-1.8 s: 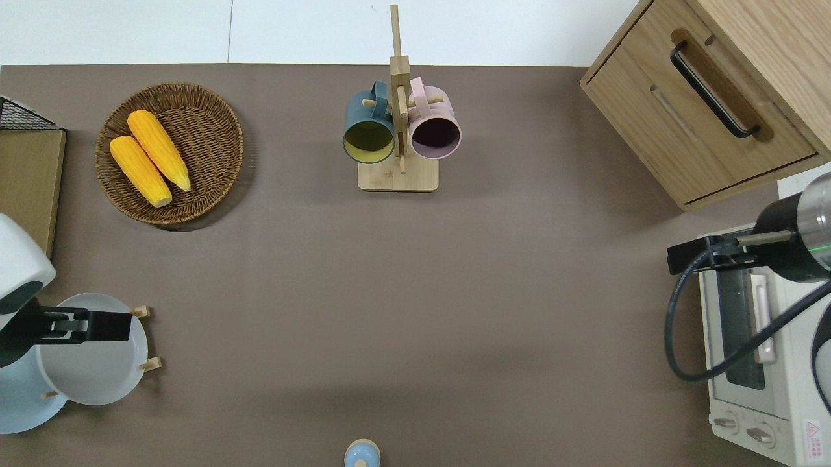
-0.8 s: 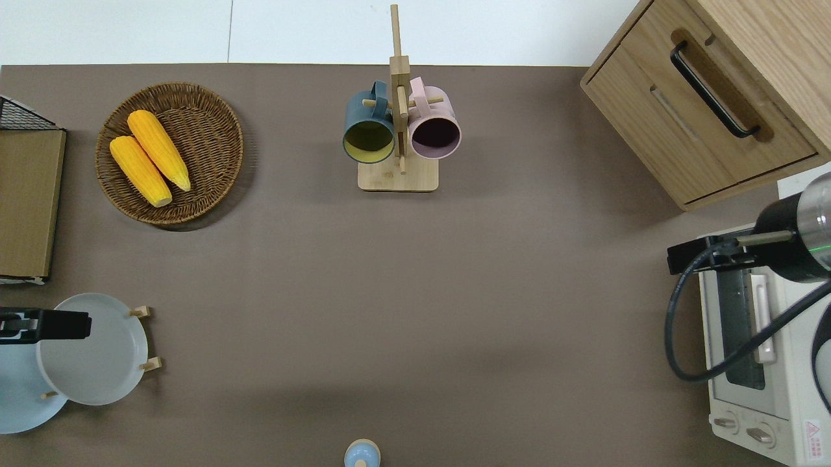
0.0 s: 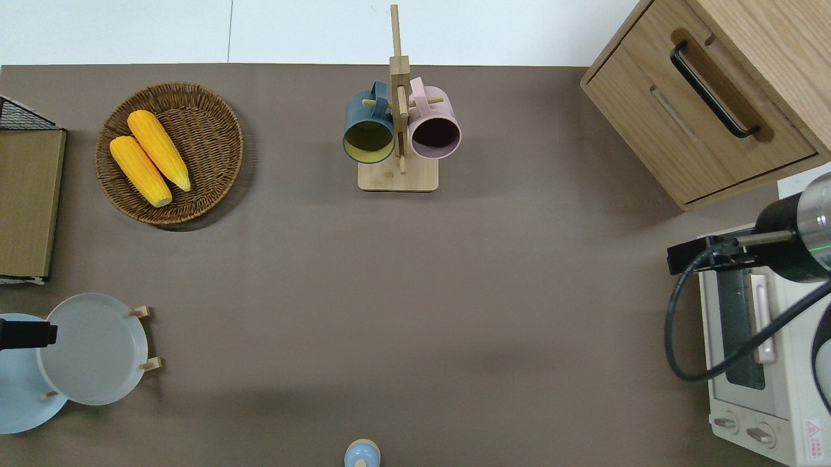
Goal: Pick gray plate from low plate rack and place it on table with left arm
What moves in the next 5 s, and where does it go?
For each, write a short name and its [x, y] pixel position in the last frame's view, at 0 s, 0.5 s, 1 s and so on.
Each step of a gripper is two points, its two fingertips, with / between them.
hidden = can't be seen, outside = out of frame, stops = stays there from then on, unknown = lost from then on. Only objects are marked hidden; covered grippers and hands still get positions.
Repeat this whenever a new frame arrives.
gray plate: [93, 349] [93, 349] [93, 349] [93, 349] [93, 349] [98, 348] [96, 348] [82, 349] [52, 353] [46, 357] [86, 359]
robot's left gripper: [61, 346]/outside [75, 351]/[10, 352] [81, 355]/[16, 354] [95, 354]/[34, 353] [100, 355]/[41, 354] [85, 353]/[64, 352] [76, 351]/[68, 351] [69, 351]/[62, 351] [28, 353]/[19, 352] [15, 358]/[6, 358] [61, 363]/[53, 364]

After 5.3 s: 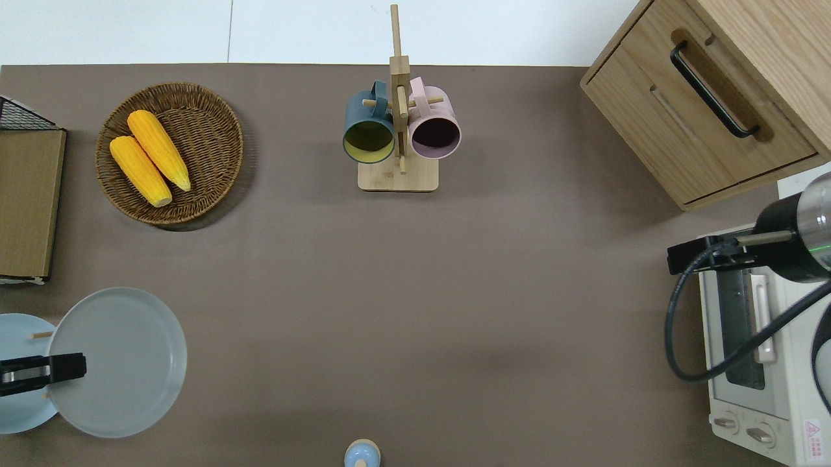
gray plate: [116, 362] [164, 363] [208, 365] [222, 364] [226, 362] [230, 360] [235, 359] [248, 357] [257, 357] stops
robot's left gripper: [90, 365]/[83, 366] [145, 365]/[139, 367] [184, 363]/[179, 364] [200, 361]/[196, 360] [215, 360]/[212, 359] [210, 357]/[207, 356] [210, 356]/[207, 355] [218, 354]/[199, 348] [218, 333]/[182, 327] [166, 307]/[112, 307] [114, 304]/[48, 300]

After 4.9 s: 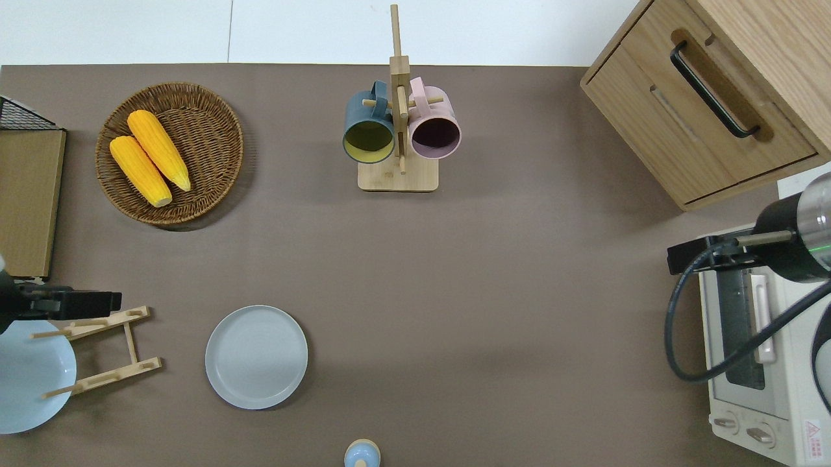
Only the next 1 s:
robot's left gripper: [118, 301]/[53, 298] [102, 311]/[28, 304] [94, 308]/[20, 305]

